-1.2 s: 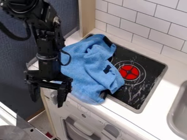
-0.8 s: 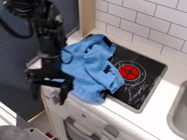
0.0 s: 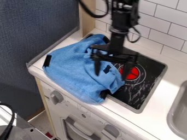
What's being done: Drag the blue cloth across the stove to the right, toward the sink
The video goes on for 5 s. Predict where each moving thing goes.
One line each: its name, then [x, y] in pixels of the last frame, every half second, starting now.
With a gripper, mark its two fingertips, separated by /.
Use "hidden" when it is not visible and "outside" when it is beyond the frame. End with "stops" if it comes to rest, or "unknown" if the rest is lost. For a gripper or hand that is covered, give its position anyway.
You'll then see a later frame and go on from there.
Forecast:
blue cloth: [85, 68] [85, 68] [87, 69] [93, 71] [98, 74] [120, 79] [125, 80] [127, 80] stops
black robot gripper: [97, 75]/[123, 80] [101, 77]/[123, 81] [108, 78]/[125, 81] [120, 80]/[131, 82] [131, 82]/[137, 83] [158, 83]/[164, 84] [164, 85]/[172, 87] [160, 78]/[176, 84] [156, 64]/[182, 77] [126, 49]/[150, 58] [108, 40]/[131, 46]

